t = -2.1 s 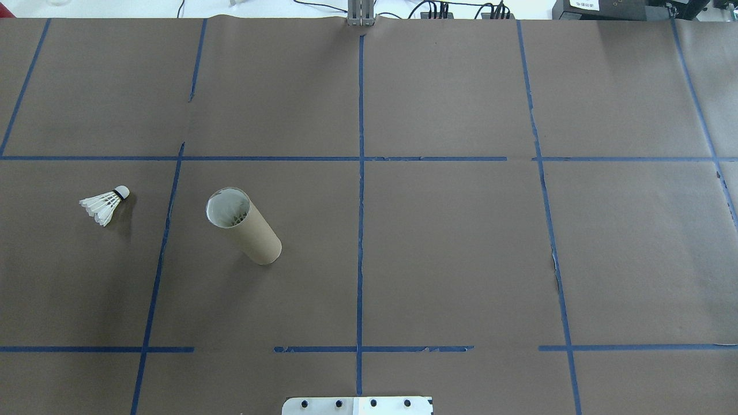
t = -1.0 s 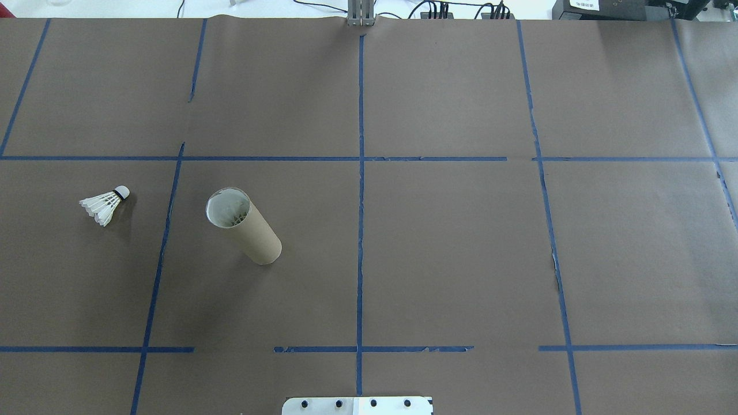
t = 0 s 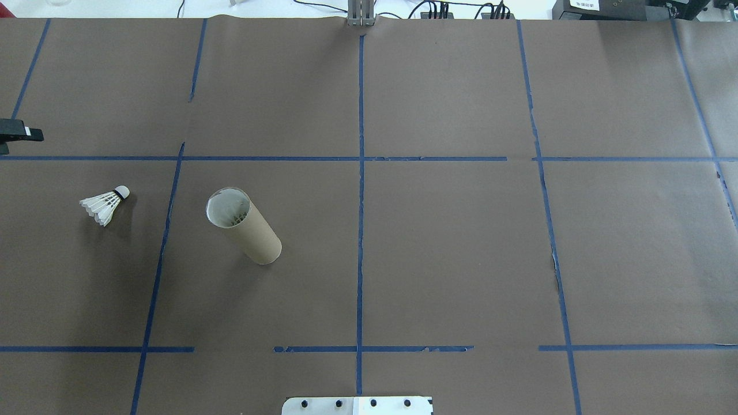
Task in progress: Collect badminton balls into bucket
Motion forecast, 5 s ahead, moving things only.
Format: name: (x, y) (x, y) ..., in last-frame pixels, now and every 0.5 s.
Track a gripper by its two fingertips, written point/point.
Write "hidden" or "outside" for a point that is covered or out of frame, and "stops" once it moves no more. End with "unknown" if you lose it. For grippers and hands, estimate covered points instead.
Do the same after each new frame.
white feather shuttlecock: (105, 205) (105, 205) (105, 205) (105, 205) (105, 205) (106, 206) (90, 198) (63, 184) (50, 181) (61, 177) (84, 169)
black two-finger gripper: (43, 136)/(8, 151) (67, 163)/(41, 186) (93, 188)/(80, 218) (99, 188)/(88, 214) (102, 191)/(91, 210) (102, 198)/(93, 206) (85, 192)/(79, 197) (57, 178)/(52, 182) (45, 175)/(42, 179) (59, 171)/(55, 174) (90, 162)/(85, 165)

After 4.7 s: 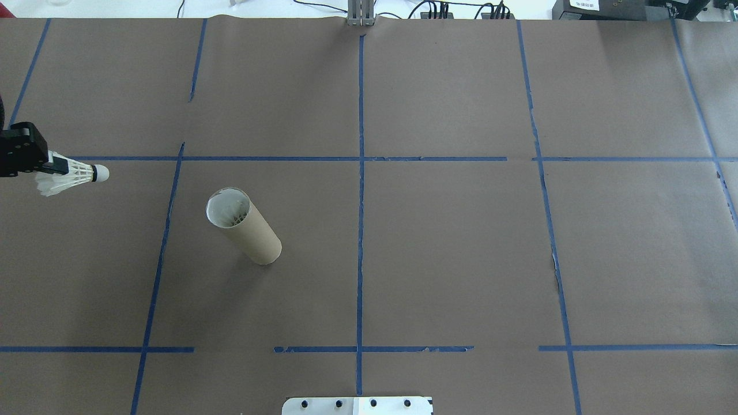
white feather shuttlecock: (69, 174) (95, 166) (128, 163) (173, 167) hidden hidden (229, 209) stops
black two-finger gripper: (68, 168)/(63, 172) (107, 158)/(101, 160) (151, 156)/(144, 157) (195, 163)/(187, 164) (228, 180)/(219, 180) (246, 191)/(227, 191) (244, 173)/(205, 173) (138, 87)/(92, 82) outside outside outside

